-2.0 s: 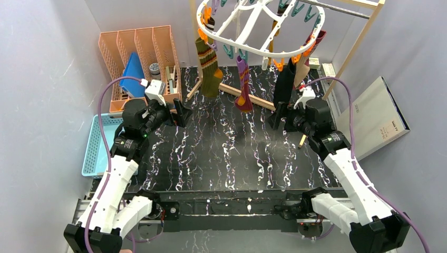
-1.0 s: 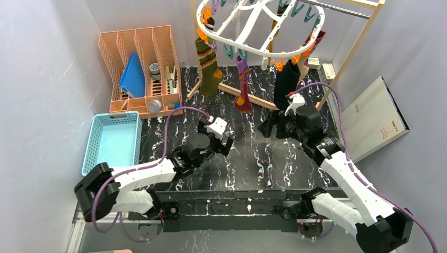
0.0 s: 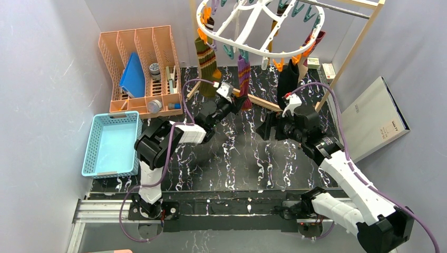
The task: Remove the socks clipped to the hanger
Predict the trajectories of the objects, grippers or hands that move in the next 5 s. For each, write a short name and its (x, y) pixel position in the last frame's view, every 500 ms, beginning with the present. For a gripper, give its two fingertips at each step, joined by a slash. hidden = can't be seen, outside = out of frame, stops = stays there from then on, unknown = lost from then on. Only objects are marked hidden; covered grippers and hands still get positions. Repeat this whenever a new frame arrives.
robot's right gripper: (256, 130)/(273, 127) (213, 104)/(234, 92) (207, 81)/(226, 77) (246, 71)/(269, 73) (235, 71)/(256, 72) (238, 60)/(257, 62) (237, 54)/(256, 57) (230, 54)/(249, 56) (235, 47)/(253, 49) (239, 46)/(252, 48) (243, 48)/(248, 48)

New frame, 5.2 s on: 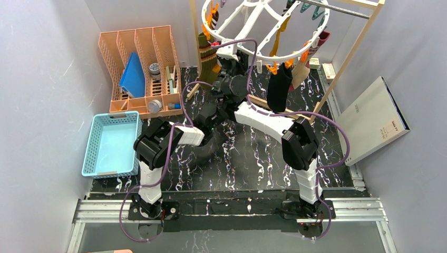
purple striped sock: hidden (219, 109) (172, 119) hidden hidden (126, 141) (120, 144) stops
olive green striped sock: (208, 63) (208, 62) (205, 66) (216, 71) (214, 70) (211, 69) (206, 69) stops
mustard sock with striped cuff: (213, 38) (210, 41) (207, 45) (210, 49) (210, 48) (210, 47) stops
robot's left gripper: (244, 103)/(245, 103) (228, 102)/(228, 102) (191, 89)/(192, 89) (139, 103)/(140, 103) (116, 112)/(117, 112) (117, 123)/(120, 121) (105, 125)/(118, 108) (176, 88)/(193, 87) (195, 94)/(211, 101) (191, 83)/(205, 91) (197, 75)/(209, 85)
robot's right gripper: (243, 48)/(248, 49) (238, 55)/(257, 57) (234, 81)/(258, 80) (238, 104)/(262, 102) (249, 109)/(273, 106) (250, 113)/(274, 110) (255, 114)/(279, 112) (258, 114)/(282, 112) (270, 115)/(295, 114) (251, 119)/(274, 115) (243, 121)/(266, 115)

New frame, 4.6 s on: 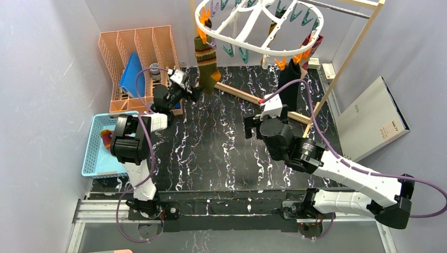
olive green striped sock: (207, 67) (208, 68) (208, 70) (210, 77) (216, 89) (223, 101) (227, 106) stops
mustard sock with striped cuff: (207, 45) (207, 46) (207, 46) (211, 51) (201, 55) (210, 68) (208, 74) stops
robot's left gripper: (190, 78)/(204, 86) (202, 74)/(212, 84) (213, 83)/(214, 85) (217, 97)/(218, 97) (225, 111)/(225, 112) (224, 123)/(225, 124) (227, 126)/(228, 127) stops
robot's right gripper: (247, 120)/(269, 115) (243, 122)/(265, 116) (243, 122)/(265, 116) (240, 126)/(262, 120) (232, 123)/(258, 116) (218, 97)/(247, 92) (219, 71)/(245, 66) (223, 71)/(247, 68) (219, 68)/(242, 65) (223, 59)/(241, 57) (230, 58)/(235, 57)

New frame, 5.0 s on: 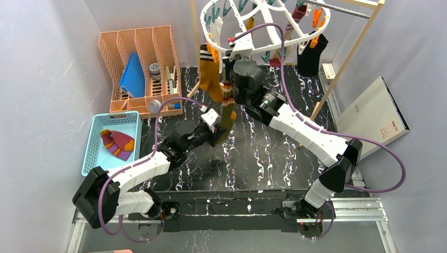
olive green striped sock: (228, 106) (225, 107) (224, 108) (225, 109) (226, 109) (226, 110) (226, 111) (226, 111) (226, 111) (221, 128) (215, 140)
robot's left gripper: (227, 128)/(227, 129) (225, 129)/(225, 129) (222, 129)/(223, 130) (221, 130)/(222, 130) (221, 130)/(222, 130) (222, 131)/(222, 132) (222, 133)/(223, 133) (222, 133)/(223, 134) stops
robot's right gripper: (231, 57)/(234, 57) (223, 59)/(238, 57) (223, 60)/(241, 56) (208, 83)/(228, 75) (227, 92)/(239, 84) (241, 87)/(239, 86) (239, 68)/(237, 66) (234, 64)/(230, 62) (232, 58)/(229, 57) stops

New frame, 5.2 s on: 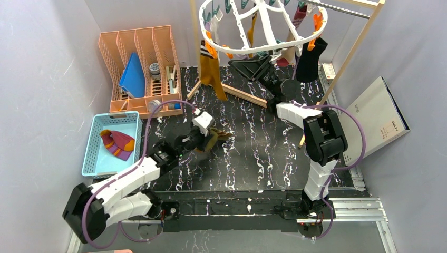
olive green striped sock: (214, 140) (167, 128) (137, 129) (122, 135) (118, 148) (117, 154) stops
mustard sock with striped cuff: (211, 71) (196, 69) (209, 68) (199, 64) (207, 65) (204, 64) stops
robot's left gripper: (212, 133)/(213, 133) (164, 116)/(164, 116) (120, 120)/(121, 120) (111, 126)/(112, 125) (112, 129)/(127, 117) (160, 80)/(174, 83) (182, 76)/(196, 82) (199, 77)/(211, 86) (204, 79)/(213, 86) (205, 78)/(212, 83) (209, 85)/(209, 86)
robot's right gripper: (233, 62)/(229, 61) (236, 73)/(232, 72) (240, 79)/(236, 79) (242, 80)/(238, 80) (242, 82)/(238, 83) (243, 85)/(239, 85) (245, 87)/(241, 86) (243, 88)/(239, 87) stops

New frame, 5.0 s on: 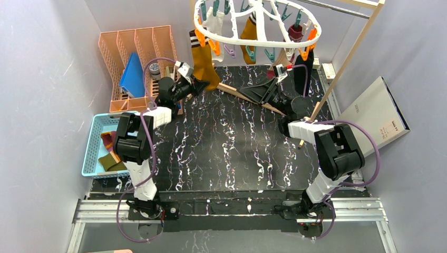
mustard sock with striped cuff: (203, 62) (197, 75) (202, 90) (207, 103) (210, 109) (211, 110) (213, 111) (213, 112) (210, 127) (188, 140) (163, 119)
white round clip hanger: (258, 20) (257, 21) (260, 22) (261, 25) (261, 26) (265, 25) stops
robot's left gripper: (210, 82)/(210, 82) (207, 98)/(207, 99) (210, 121)/(211, 121) (210, 131)/(210, 131) (210, 136)/(211, 136) (212, 136)/(212, 136) (214, 138)/(214, 138) (214, 138)/(215, 139) (215, 139)/(215, 139) (184, 116)/(184, 116) (131, 118)/(131, 118)
robot's right gripper: (240, 89)/(237, 88) (239, 94)/(237, 88) (230, 106)/(229, 98) (222, 98)/(221, 92) (216, 79)/(215, 72) (224, 70)/(225, 62) (229, 61)/(230, 56) (228, 58)/(229, 56) (227, 57)/(227, 56) (227, 60)/(227, 59) (230, 63)/(230, 62)

